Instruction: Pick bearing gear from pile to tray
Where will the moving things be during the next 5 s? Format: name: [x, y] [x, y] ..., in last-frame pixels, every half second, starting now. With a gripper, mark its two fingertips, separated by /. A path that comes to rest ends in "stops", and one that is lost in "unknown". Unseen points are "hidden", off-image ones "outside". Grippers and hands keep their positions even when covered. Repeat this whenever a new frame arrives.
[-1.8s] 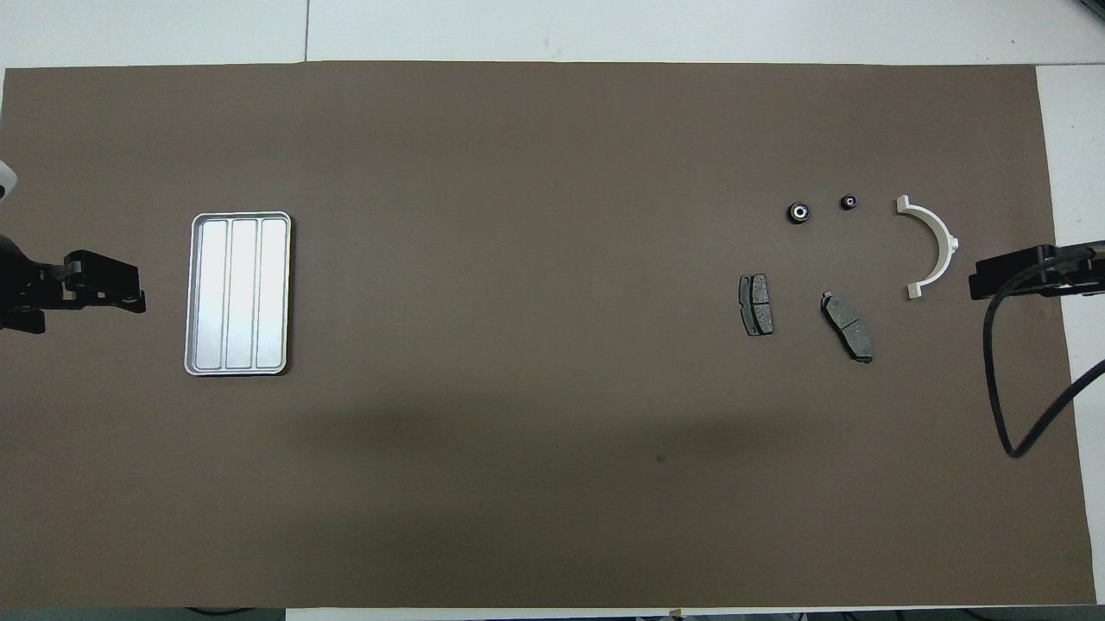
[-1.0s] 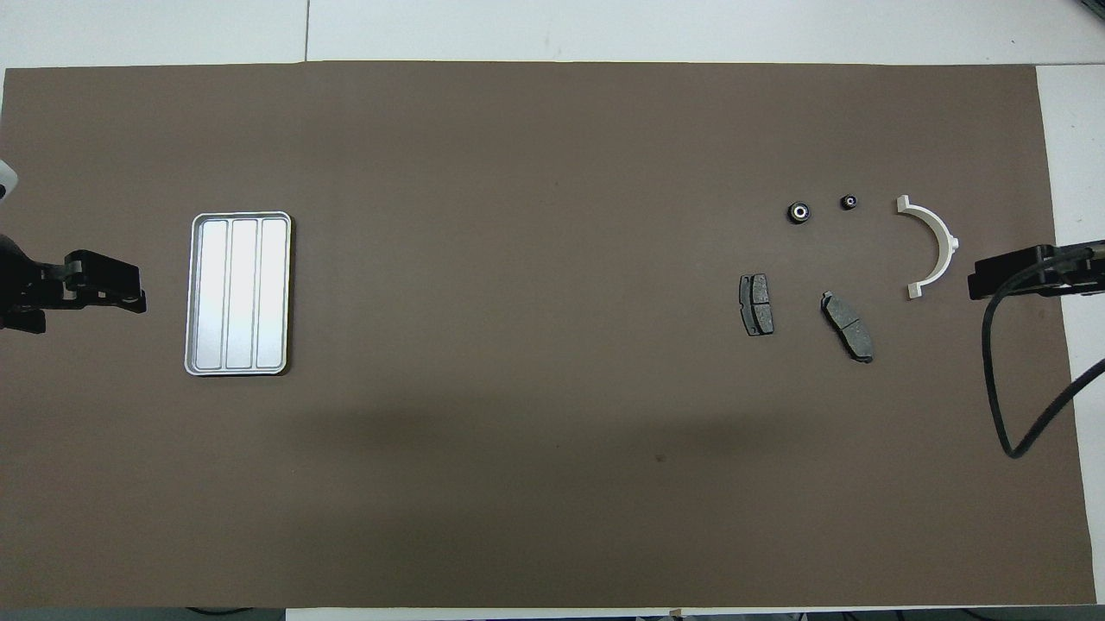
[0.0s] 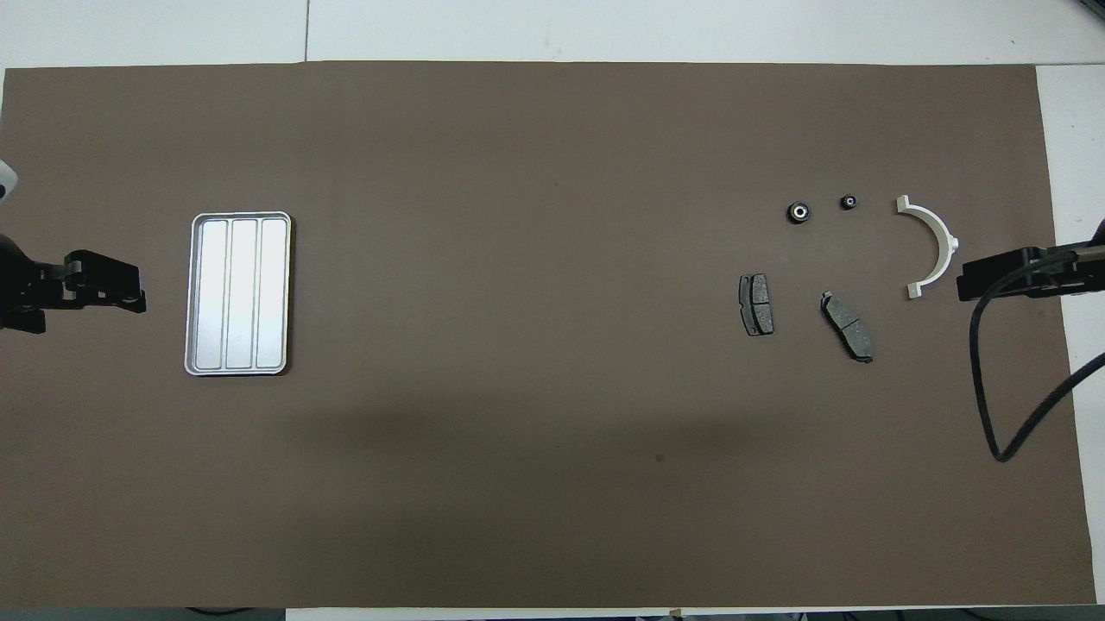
robot's right gripper: [1065, 282]/[961, 289] [1041, 250]/[944, 258] [933, 232]/[860, 237] [874, 218]/[810, 219] [842, 212]/[781, 213] [844, 208]/[784, 205] [840, 206]/[780, 203] [835, 214]/[777, 211] [821, 217]/[779, 213] [812, 216]/[790, 214] [828, 214]/[805, 212]

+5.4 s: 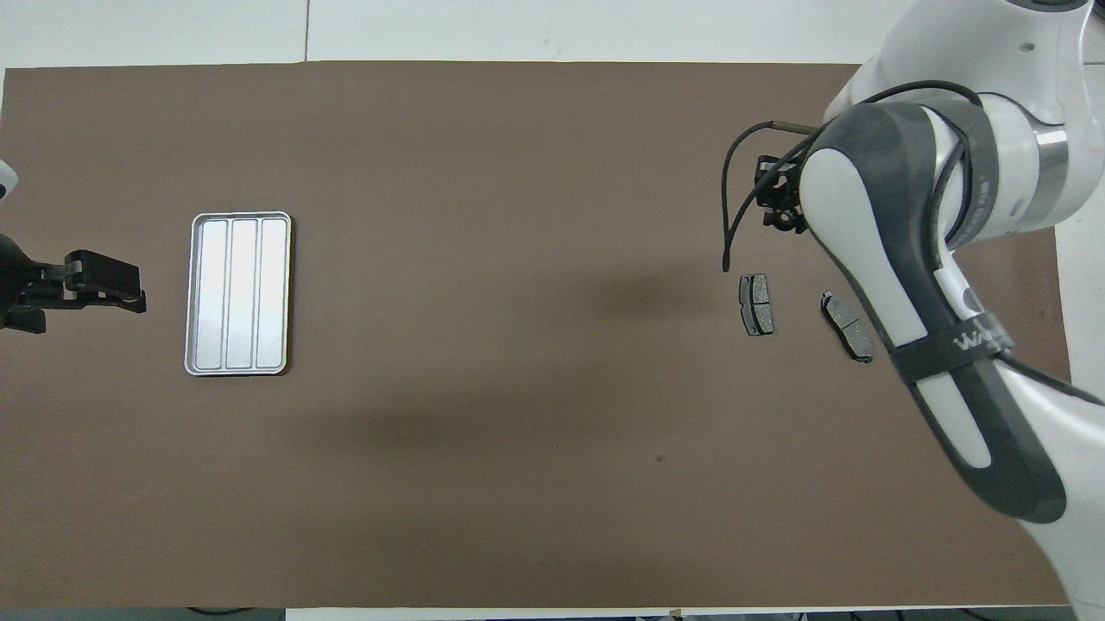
larger black bearing gear: [773, 221] hidden hidden hidden hidden hidden hidden [487, 335] stops
robot's left gripper: [133, 300]/[38, 320] [133, 300]/[38, 320] [133, 300]/[38, 320] [133, 300]/[38, 320] [133, 300]/[38, 320] [133, 300]/[38, 320] [133, 300]/[38, 320] [150, 299]/[55, 318] [357, 280]/[280, 315] [495, 291]/[439, 323] [503, 299]/[451, 330]
robot's right gripper: [796, 225]/[769, 218] [599, 292]/[574, 277] [491, 339]/[471, 322] [467, 341]/[450, 327] [477, 337]/[461, 323] [501, 340]/[479, 323] [646, 253]/[577, 225] [894, 159]/[815, 167] [921, 181]/[854, 190] [897, 199]/[835, 205] [886, 200]/[827, 203]

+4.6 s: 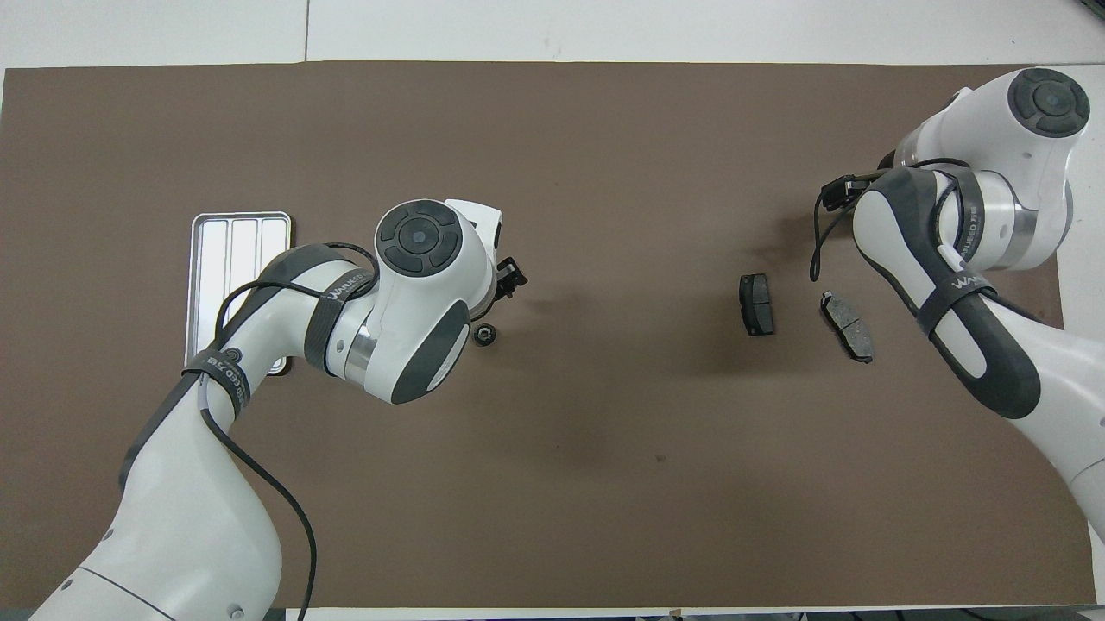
larger black bearing gear: [487, 335] [487, 335] [487, 335] hidden hidden hidden [326, 298] [280, 298] [231, 312] [238, 321] [241, 325]
robot's left gripper: [501, 289]/[449, 321] [502, 304]/[455, 333] [509, 314]/[466, 339] [506, 317]/[469, 340] [501, 319]/[471, 338] [493, 324]/[474, 335] [392, 317]/[368, 327] [247, 301]/[222, 304] [229, 313]/[205, 315] [237, 319]/[214, 321] [240, 323]/[218, 325]
robot's right gripper: [893, 197]/[832, 203] [884, 199]/[825, 202] [880, 201]/[822, 203] [872, 199]/[834, 200] [868, 199]/[840, 200] [860, 199]/[845, 199] [873, 199]/[856, 199] [711, 246]/[693, 239] [530, 312]/[515, 301] [480, 329]/[468, 319] [489, 324]/[478, 315]

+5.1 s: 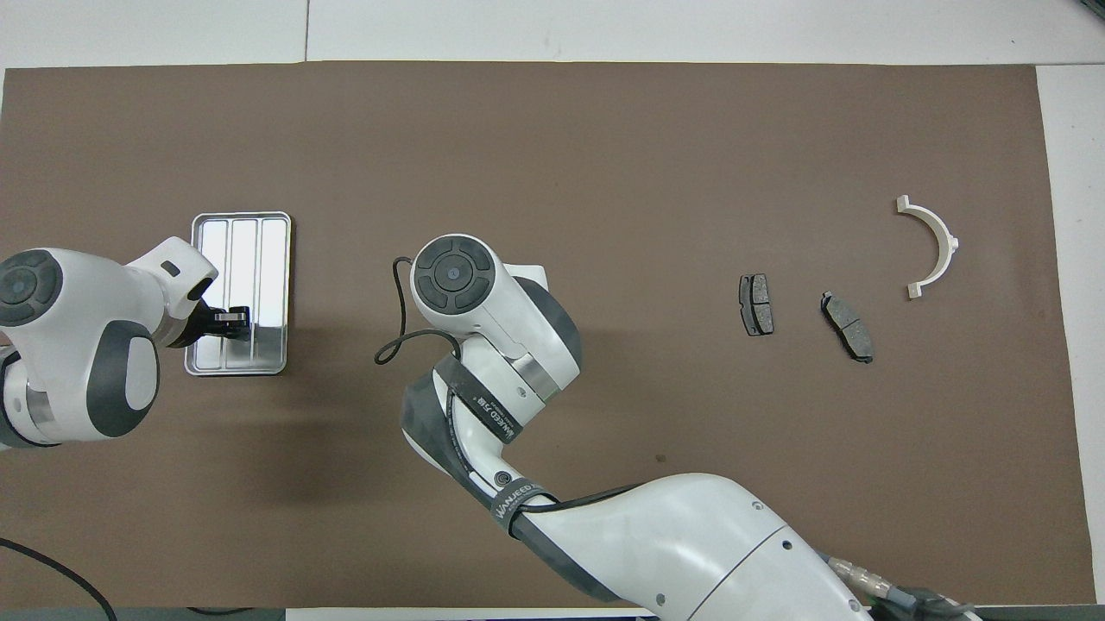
smaller black bearing gear: hidden hidden hidden [485, 324] hidden hidden hidden hidden hidden hidden [250, 264]
robot's left gripper: [240, 323]/[218, 325] [245, 324]/[223, 326] [273, 304]/[217, 315] [421, 305]/[380, 326] [494, 320]/[461, 339] [492, 314]/[464, 330] [490, 314]/[468, 327] [492, 313]/[470, 325] [475, 311]/[461, 318] [304, 276]/[288, 281] [243, 264]/[227, 267]
robot's right gripper: [491, 325]/[479, 316] [502, 329]/[482, 314] [588, 262]/[529, 225] [847, 183]/[762, 182] [943, 179]/[856, 181] [1012, 183]/[919, 185] [1101, 245]/[992, 248] [1088, 297]/[983, 300] stops

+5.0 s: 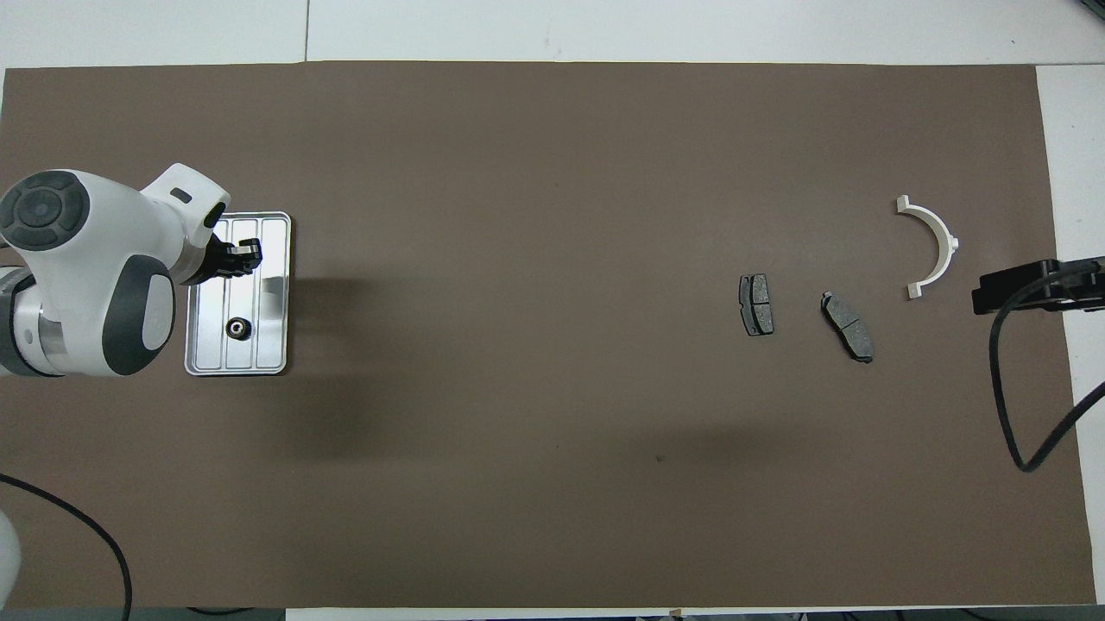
robot's left gripper: [243, 264]/[227, 267] [241, 262]/[226, 265] [243, 263]/[227, 266] [243, 266]/[227, 269] [248, 254]/[208, 263] [180, 267]/[102, 286] [146, 304]/[58, 325] [165, 259]/[82, 279] [167, 265]/[85, 285] [155, 271]/[71, 291] [156, 271]/[71, 291]
robot's right gripper: [1085, 299]/[981, 301] [1085, 294]/[981, 297] [1086, 282]/[981, 285] [1086, 281]/[981, 284] [1085, 281]/[981, 284] [1085, 281]/[981, 284] [1068, 279]/[967, 282] [1076, 277]/[974, 279] stops

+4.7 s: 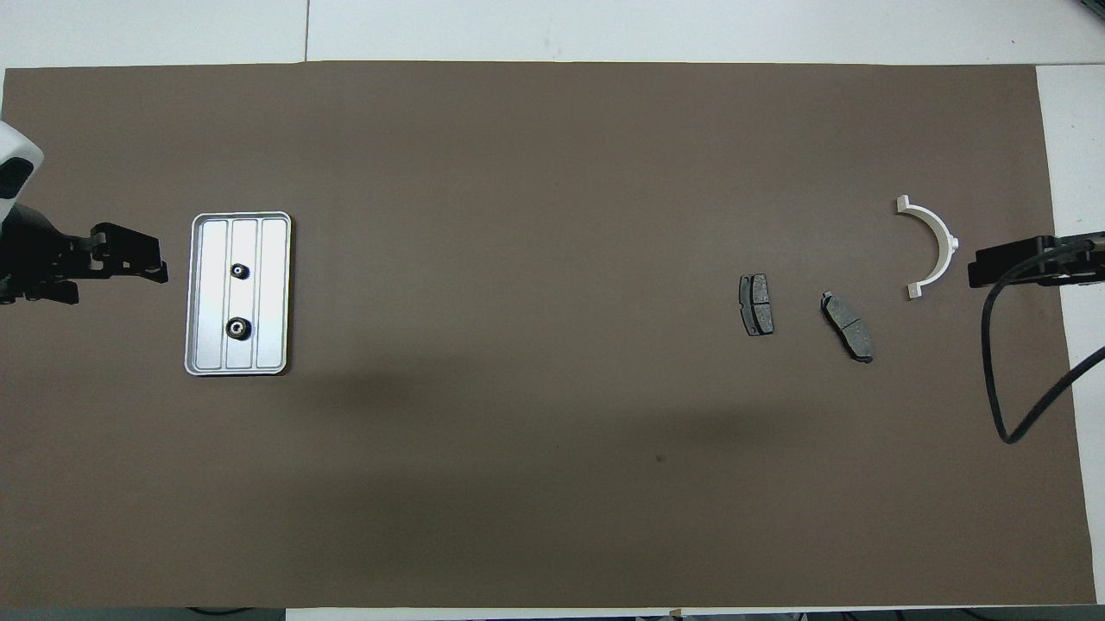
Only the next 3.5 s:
robot's left gripper: [155, 271]/[71, 291] [155, 270]/[70, 291] [161, 260]/[73, 278] [162, 258]/[74, 275] [145, 267]/[55, 282] [129, 273]/[38, 284] [122, 274]/[30, 285] [117, 274]/[25, 285]

